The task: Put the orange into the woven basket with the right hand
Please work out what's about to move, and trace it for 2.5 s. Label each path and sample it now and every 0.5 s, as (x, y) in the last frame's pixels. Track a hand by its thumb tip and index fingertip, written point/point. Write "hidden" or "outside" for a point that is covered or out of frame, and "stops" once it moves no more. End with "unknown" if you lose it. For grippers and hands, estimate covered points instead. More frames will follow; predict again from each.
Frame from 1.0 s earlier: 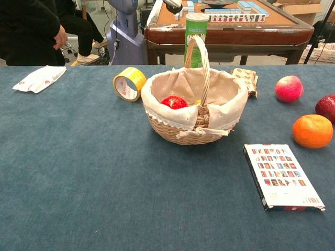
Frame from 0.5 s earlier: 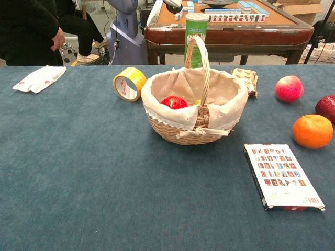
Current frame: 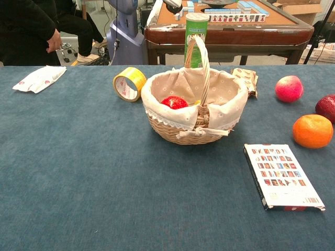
orange: (312, 131) (312, 131) (302, 113) (276, 67) (237, 68) (212, 90)
five-fingered robot hand: outside (327, 145)/(293, 100) (310, 128)/(283, 94) (280, 82)/(260, 53) (242, 81)/(220, 52) (259, 74)/(237, 37)
human hand on the right: (47, 49)/(48, 52) (16, 27)/(16, 32) (11, 17)/(7, 25) (22, 38)/(23, 43) (44, 45)/(43, 51) (43, 16)/(43, 20)
human hand on the left: outside (14, 11)/(17, 29) (6, 20)/(17, 30) (19, 33)/(29, 38) outside (48, 65)/(53, 70)

